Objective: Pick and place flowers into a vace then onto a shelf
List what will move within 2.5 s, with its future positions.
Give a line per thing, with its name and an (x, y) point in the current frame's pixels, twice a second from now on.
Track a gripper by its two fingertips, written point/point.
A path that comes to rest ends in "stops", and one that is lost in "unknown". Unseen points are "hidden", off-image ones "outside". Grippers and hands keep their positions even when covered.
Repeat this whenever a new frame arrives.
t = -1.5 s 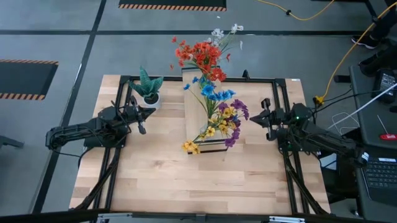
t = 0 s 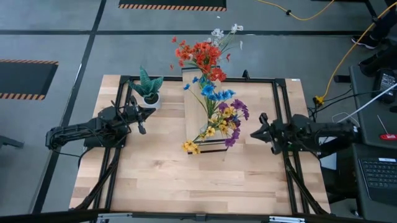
robot's right gripper: (250, 135)/(249, 134) (254, 144)/(253, 143) stops

